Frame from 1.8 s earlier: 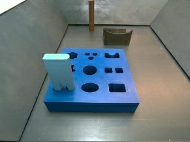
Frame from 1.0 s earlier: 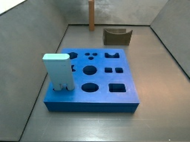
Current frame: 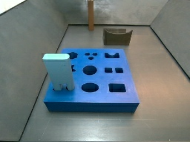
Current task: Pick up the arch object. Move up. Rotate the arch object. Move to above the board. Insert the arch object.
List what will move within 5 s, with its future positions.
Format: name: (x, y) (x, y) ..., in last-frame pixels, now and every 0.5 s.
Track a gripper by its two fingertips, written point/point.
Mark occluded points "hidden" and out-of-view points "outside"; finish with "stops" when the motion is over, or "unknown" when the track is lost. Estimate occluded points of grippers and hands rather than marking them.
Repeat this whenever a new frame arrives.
brown arch peg: (91, 15) (91, 15) (90, 11) (90, 6) (88, 5) (86, 5) (84, 8) (84, 17) (84, 24) (85, 26) (84, 26)
gripper: (94, 7)/(87, 7) (94, 7)/(87, 7) (93, 6)/(86, 6) outside outside outside outside (88, 7)/(79, 7) (88, 17)/(80, 17) (88, 17)/(80, 17) (92, 18)/(76, 17)

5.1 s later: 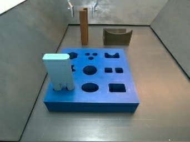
brown arch peg: (84, 26) (84, 26) (84, 26) (84, 26) (84, 26) (84, 26) (84, 26) (84, 26) (84, 23) (83, 13) hidden
gripper: (94, 18)/(74, 17) (94, 3)/(73, 3) (93, 3)/(73, 1) (91, 4)/(75, 0) (88, 4)/outside (85, 5)/outside (82, 7)/(83, 1) (82, 21)/(83, 14) (83, 19)/(84, 16) (81, 7)/(82, 4) outside

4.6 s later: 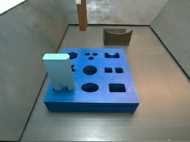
brown arch peg: (82, 11) hidden hidden (82, 0) (90, 1) (98, 3) (97, 3) (94, 3) (97, 4) (107, 7) (115, 17)
gripper: (80, 3)/(81, 1) outside outside outside outside outside outside outside outside outside (126, 0)/(110, 0)

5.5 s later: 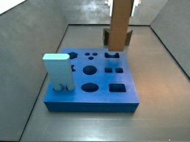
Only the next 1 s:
brown arch peg: (120, 25) (117, 33) (107, 42)
blue board with holes: (92, 80) (92, 80) (85, 81)
light blue two-pronged peg: (59, 71) (59, 71) (50, 73)
gripper: (128, 18)/(115, 18) (124, 27)/(112, 27) (114, 38)/(103, 39)

